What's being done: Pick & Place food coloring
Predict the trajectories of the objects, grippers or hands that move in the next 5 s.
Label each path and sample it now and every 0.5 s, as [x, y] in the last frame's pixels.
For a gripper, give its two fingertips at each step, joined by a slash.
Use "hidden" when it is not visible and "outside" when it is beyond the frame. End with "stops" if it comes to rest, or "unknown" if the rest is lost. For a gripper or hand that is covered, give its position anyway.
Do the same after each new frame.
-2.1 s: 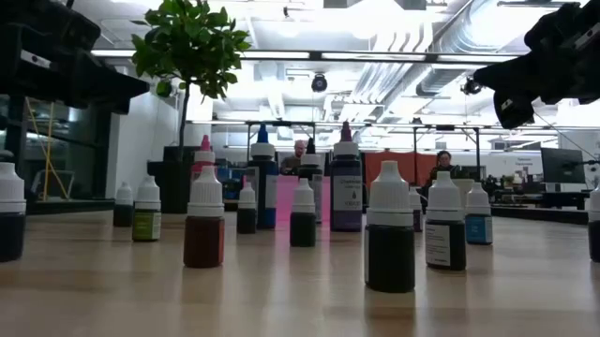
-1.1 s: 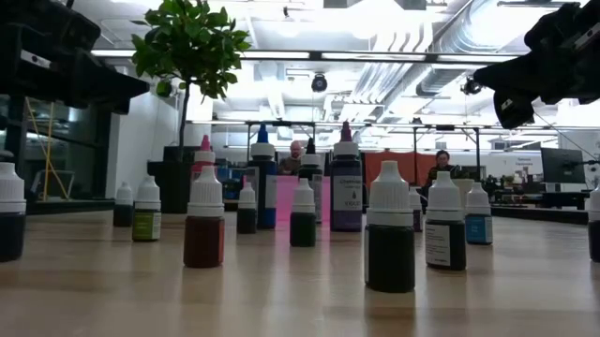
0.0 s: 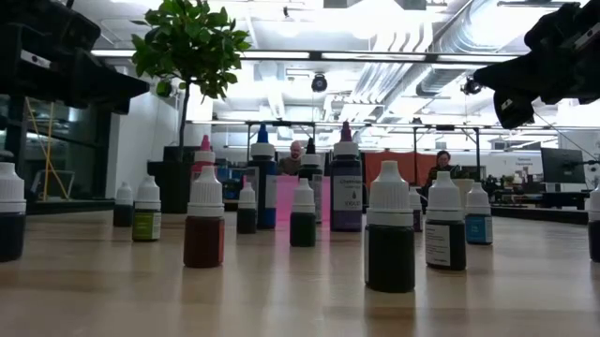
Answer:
robot's right gripper: [474, 80]/[474, 80] [473, 80]/[473, 80] [473, 80]/[473, 80] [473, 80]/[473, 80] [472, 68]/[472, 68] [472, 68]/[472, 68] [473, 72]/[473, 72] [481, 65]/[481, 65] [484, 48]/[484, 48] [525, 4]/[525, 4] [583, 42]/[580, 44]

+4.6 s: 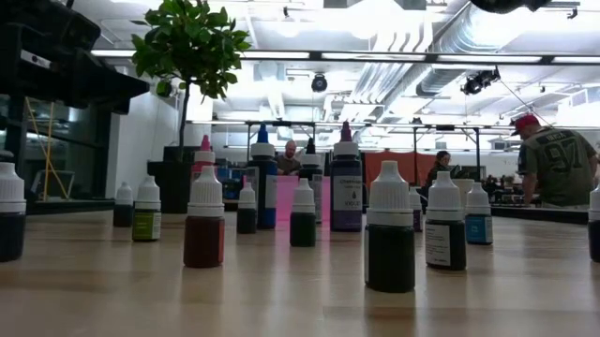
dark food coloring bottle with white cap: [598, 223] [598, 223] [598, 223] [598, 223] [598, 223] [598, 223] [598, 223] [598, 221] [598, 218] [565, 156] [445, 35]
robot's right gripper: [538, 8]/[537, 8] [596, 52]/[587, 58] outside/[598, 110] [572, 147]/outside [591, 179]/outside outside outside outside outside [597, 135]/outside outside/[417, 7]

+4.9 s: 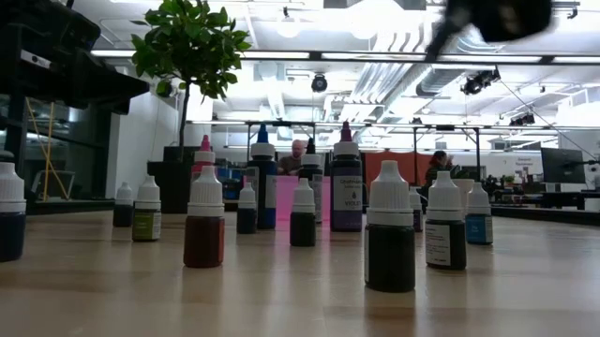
dark food coloring bottle with white cap: [445, 35] hidden [323, 98] [314, 132] hidden hidden hidden hidden hidden hidden hidden
robot's right gripper: [439, 13]/[444, 24] outside [319, 83]/[322, 84] [309, 137]/[312, 138] [303, 162]/[306, 163] [323, 172]/[326, 171] [328, 187]/[331, 187] [324, 193]/[328, 193] [331, 194]/[334, 194] stops

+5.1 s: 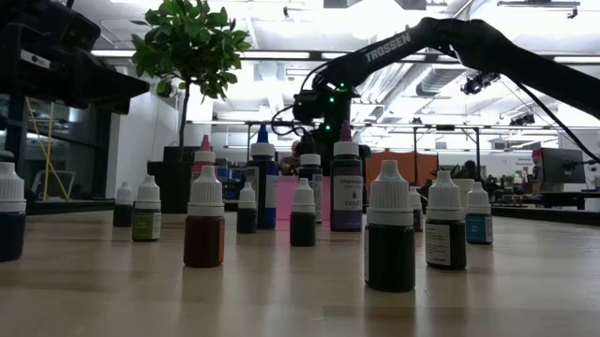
robot's right gripper: [328, 190]/[335, 190] [327, 141]/[332, 140] [348, 78]/[351, 82] [461, 69]/[456, 75] [551, 65]/[520, 83] [481, 66]/[448, 79] [510, 62]/[448, 79] [403, 132]/[353, 137] [410, 174]/[364, 174] [430, 178]/[343, 178] [424, 210]/[344, 204]

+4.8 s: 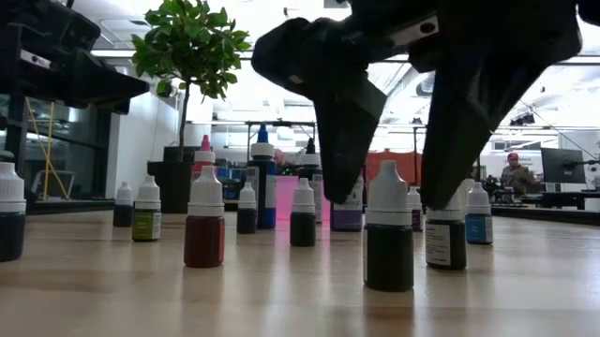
dark green food coloring bottle with white cap: [389, 227] [389, 227] [387, 227] [364, 130] [339, 51] [307, 36] [300, 59] [292, 82] hidden hidden hidden
robot's right gripper: [425, 202]/[340, 197] [407, 209]/[348, 204] [403, 212]/[373, 209] [392, 177]/[370, 178] [343, 7]/[332, 19] [313, 23]/[311, 29] [304, 34]/[306, 39] [291, 85]/[294, 88] [307, 151]/[311, 152] [315, 173]/[318, 174] [314, 184]/[317, 184]

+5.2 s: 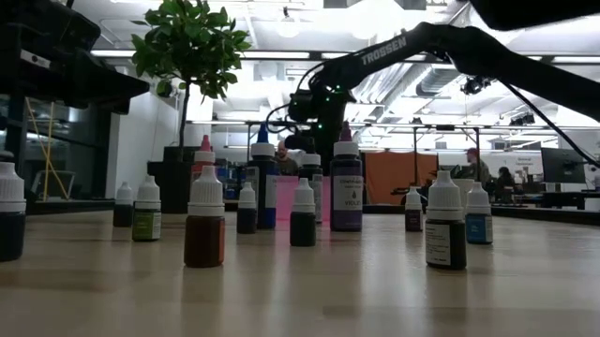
robot's right gripper: [315, 190]/[318, 191] [318, 193]/[322, 194] [319, 195]/[323, 196] [319, 195]/[323, 196] [317, 195]/[321, 196] [316, 195]/[325, 196] [311, 181]/[322, 183] [314, 110]/[322, 114] [316, 43]/[318, 52] [234, 25]/[241, 40] [182, 105]/[195, 115]

